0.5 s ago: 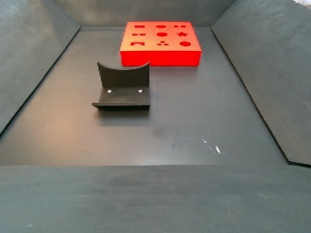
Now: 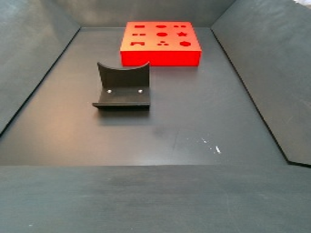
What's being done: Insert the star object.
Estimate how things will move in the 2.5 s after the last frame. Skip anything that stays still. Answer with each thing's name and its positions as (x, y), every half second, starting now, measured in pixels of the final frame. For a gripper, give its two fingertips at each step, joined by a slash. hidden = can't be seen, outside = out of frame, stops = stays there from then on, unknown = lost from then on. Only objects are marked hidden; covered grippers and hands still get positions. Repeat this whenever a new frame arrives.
red star peg: hidden (184, 4) (184, 12) (184, 16) (183, 19) (182, 21)
robot gripper: outside outside (183, 4)/(194, 3) (181, 10)/(193, 9) (180, 15)/(191, 14) (178, 20)/(190, 19)

